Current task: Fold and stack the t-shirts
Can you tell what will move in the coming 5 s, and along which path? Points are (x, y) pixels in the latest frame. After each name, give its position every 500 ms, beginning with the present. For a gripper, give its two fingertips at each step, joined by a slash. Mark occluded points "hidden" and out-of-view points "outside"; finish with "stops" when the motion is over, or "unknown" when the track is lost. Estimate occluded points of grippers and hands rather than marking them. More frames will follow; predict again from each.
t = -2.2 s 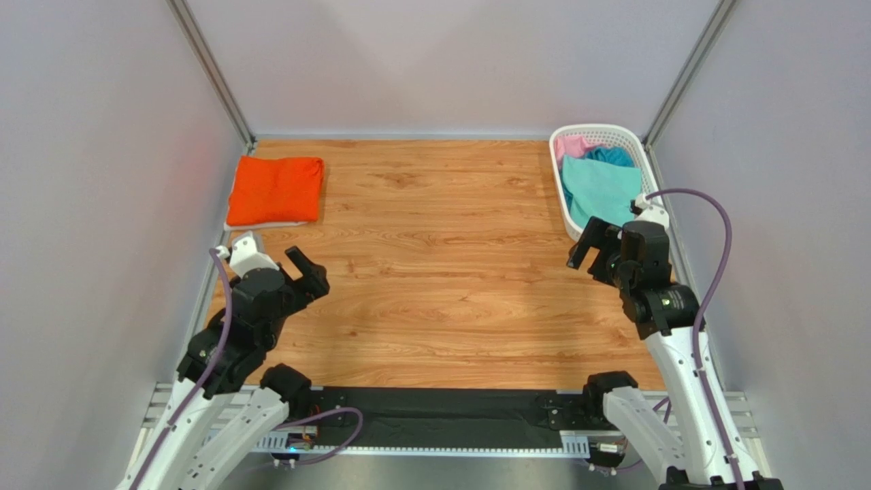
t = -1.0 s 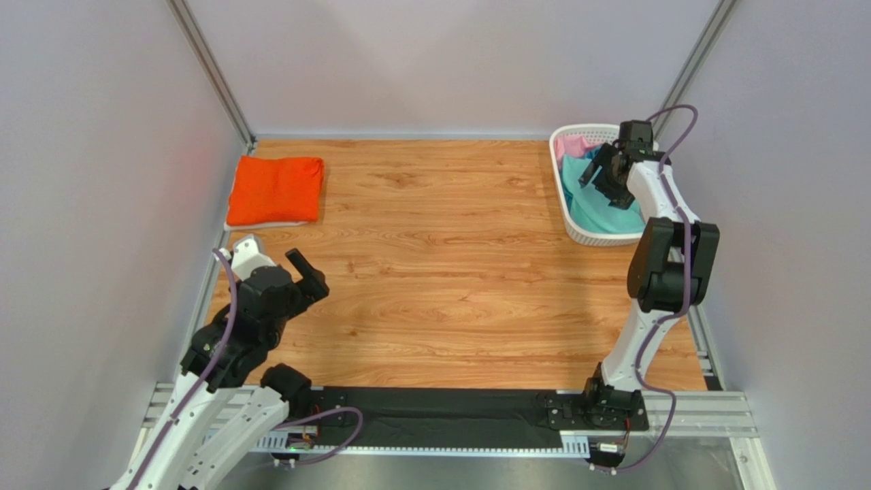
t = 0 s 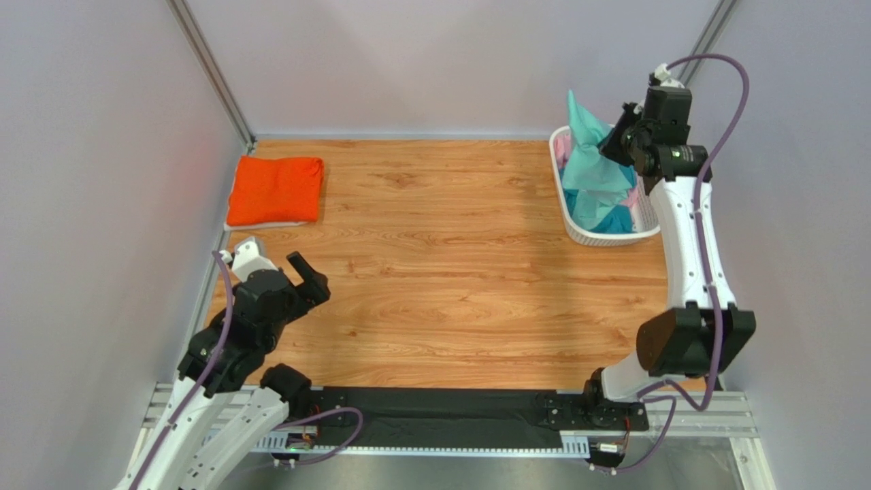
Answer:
mint green t-shirt: (595, 166) (458, 193) (448, 281) (453, 298) (453, 298) (452, 301) (449, 308) (446, 309) (441, 308) (444, 280) (457, 280)
robot's left gripper: (288, 296)/(324, 277) (289, 296)/(324, 278) (315, 312)/(350, 296) (382, 316)/(406, 308) (406, 328)/(422, 325) (416, 325)/(416, 325) (408, 325)/(408, 325) (407, 324)/(407, 324) (396, 316)/(396, 316) (335, 246)/(335, 246) (211, 250)/(211, 250)
robot's right gripper: (603, 145)/(603, 145) (488, 149)/(488, 149) (501, 278)/(537, 286) (506, 264)/(543, 266) (495, 267)/(532, 267) (451, 274)/(486, 260) (412, 285)/(440, 267) (420, 272)/(424, 269) (442, 249)/(442, 249) (531, 194)/(531, 194) (645, 202)/(645, 202)

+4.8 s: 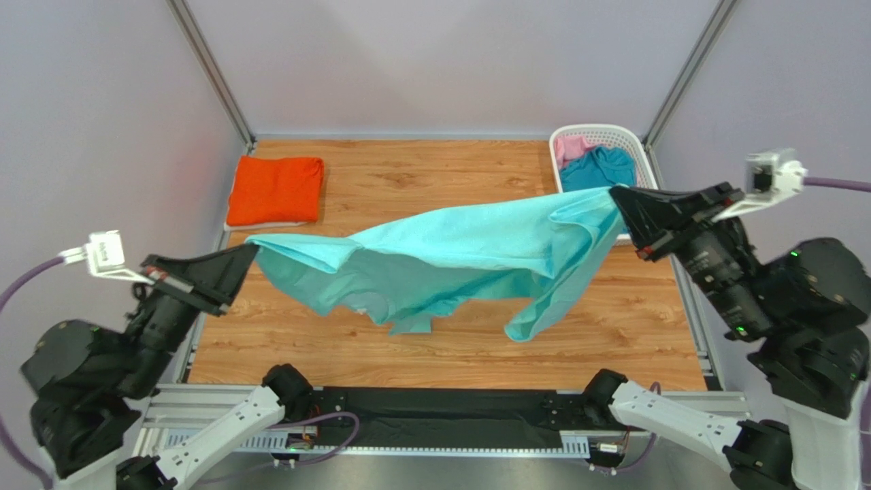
mint green t-shirt: (449, 259) (471, 315) (444, 333) (451, 339) (453, 340) (453, 340) (453, 340) (453, 339) (462, 324) (431, 271) (441, 310)
robot's left gripper: (257, 240)/(257, 240) (202, 246)/(202, 246) (311, 237)/(311, 237) (333, 268)/(333, 268) (340, 269)/(340, 269) (344, 275)/(344, 275) (345, 274)/(345, 274) (367, 267)/(367, 267) (362, 236)/(362, 236) (230, 226)/(230, 226) (157, 250)/(157, 250)
robot's right gripper: (614, 184)/(614, 184) (647, 221)/(647, 221) (554, 233)/(554, 233) (511, 253)/(541, 254) (515, 274)/(539, 275) (522, 286)/(542, 288) (525, 290)/(532, 290) (530, 277)/(530, 277) (545, 248)/(545, 248) (614, 220)/(614, 220) (638, 242)/(638, 242)

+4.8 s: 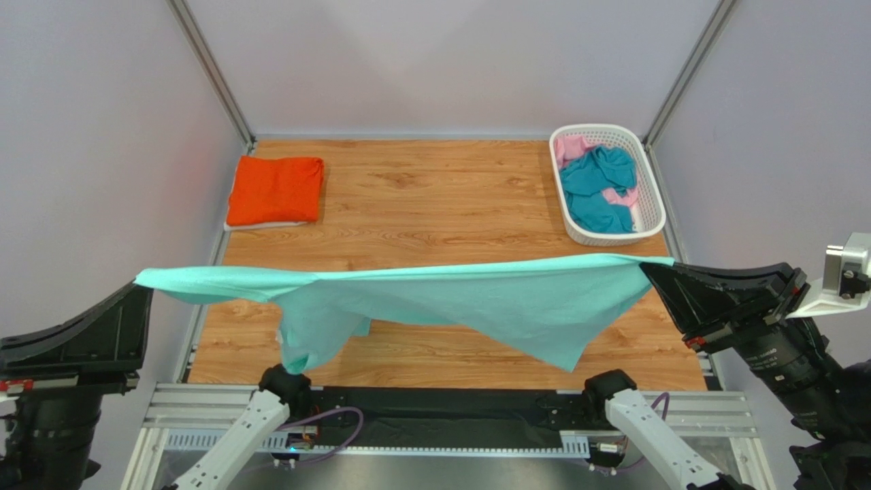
mint green t-shirt: (438, 301) (446, 329) (446, 307) (444, 283) (444, 283) (444, 268) (441, 246) stops
robot's left gripper: (147, 271)/(147, 271) (307, 187)/(307, 187) (368, 188)/(368, 188) (357, 191)/(389, 183) (361, 277)/(392, 268) (376, 249)/(406, 238) (384, 228)/(415, 219) (415, 228)/(445, 226) (408, 180)/(441, 182) (386, 215)/(420, 215) (378, 228)/(410, 224)
robot's right gripper: (649, 253)/(649, 253) (562, 205)/(562, 205) (533, 206)/(537, 207) (518, 193)/(552, 199) (510, 269)/(545, 274) (503, 256)/(538, 262) (502, 234)/(536, 239) (512, 232)/(548, 237) (517, 229)/(554, 234) (503, 248)/(538, 252) (491, 237)/(524, 242)

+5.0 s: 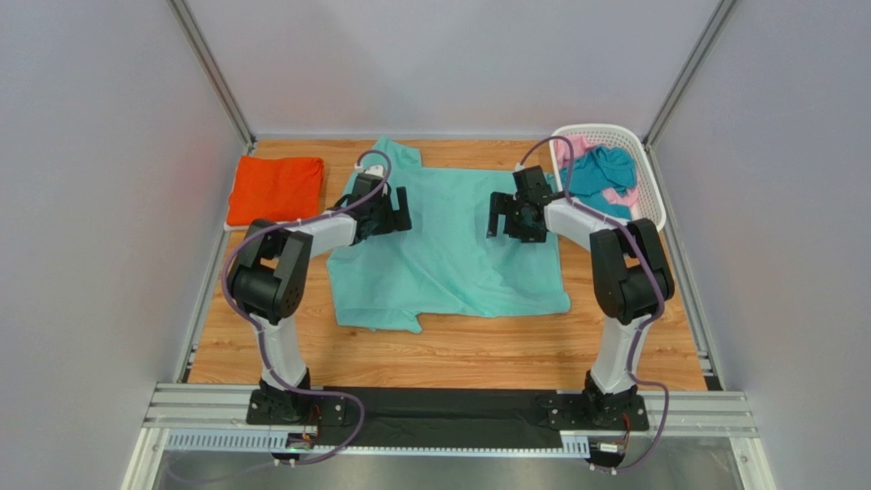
robot's left gripper: (378, 227)/(410, 222) (379, 204)/(410, 198) (325, 301)/(357, 285) (313, 338)/(341, 313) (322, 332)/(350, 309) (342, 321)/(368, 302) (362, 307)/(380, 297) (371, 295)/(378, 291) (358, 315)/(358, 315) (331, 339)/(331, 339) (328, 343)/(328, 343)
robot's right gripper: (490, 235)/(523, 240) (493, 218)/(526, 222) (420, 302)/(449, 278) (397, 324)/(413, 302) (402, 296)/(402, 296) (397, 280)/(397, 280) (402, 279)/(402, 279) (403, 285)/(403, 285) (397, 288)/(416, 284) (452, 286)/(488, 285) (531, 313)/(564, 323)

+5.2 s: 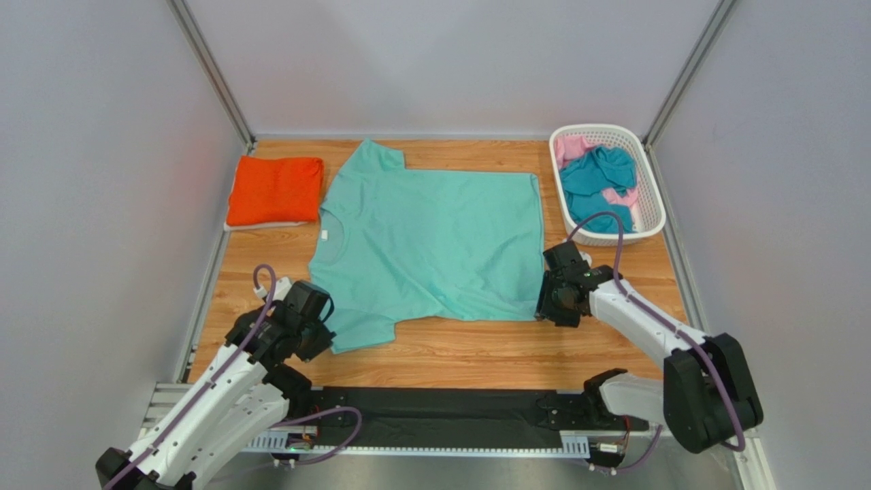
mint green t-shirt: (423, 246) (426, 250) (432, 254) (436, 249) (438, 238) (438, 232) (437, 229) (437, 228) (437, 229) (426, 269) (422, 290)
robot's left gripper: (329, 343)/(329, 343) (329, 341)/(329, 341) (326, 342)/(326, 342) (339, 288)/(339, 288) (346, 237)/(346, 237) (355, 205)/(355, 205) (348, 192)/(379, 178) (341, 230)/(373, 214) (348, 263)/(379, 248) (330, 323)/(362, 303) (316, 339)/(347, 314)
robot's right gripper: (539, 318)/(556, 322) (543, 313)/(543, 313) (552, 333)/(552, 333) (548, 314)/(548, 314) (554, 289)/(554, 289) (550, 263)/(550, 263) (535, 230)/(571, 240) (502, 250)/(539, 254) (502, 275)/(537, 278) (506, 305)/(542, 309) (514, 315)/(552, 321)

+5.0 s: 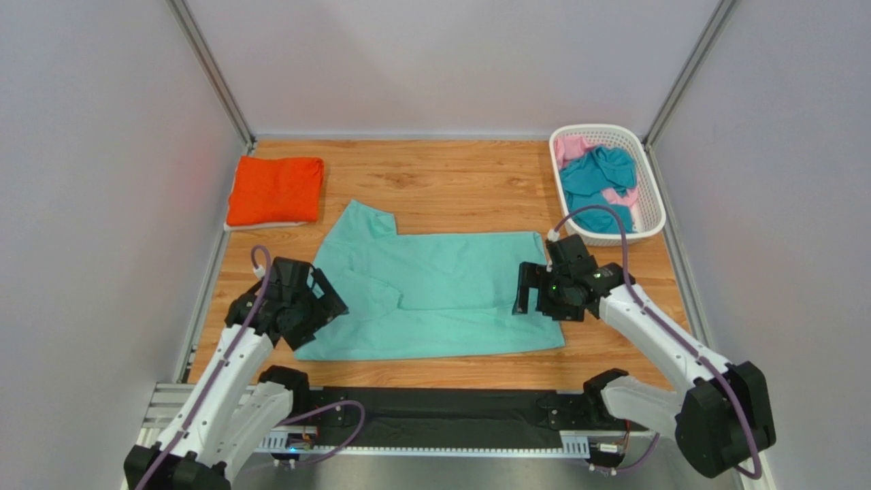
mint green t-shirt: (422, 291) (422, 291) (422, 291) (422, 291) (422, 291) (423, 293) (423, 293) (424, 294) (428, 297) (432, 303) (434, 309)
robot's left gripper: (314, 336)/(345, 311) (315, 253)/(348, 231) (341, 192)/(366, 184) (343, 203)/(356, 199) (354, 209)/(354, 209) (348, 219)/(348, 219) (348, 226)/(348, 226) (347, 227)/(347, 227) (343, 231)/(343, 231) (332, 255)/(332, 255) (322, 274)/(322, 274)
robot's right gripper: (515, 311)/(552, 316) (520, 267)/(559, 273) (518, 275)/(558, 280) (518, 282)/(558, 286) (521, 283)/(561, 287) (512, 239)/(549, 245) (518, 224)/(544, 228) (529, 231)/(534, 232) (532, 237)/(532, 237) (530, 241)/(530, 241) (534, 248)/(534, 248)

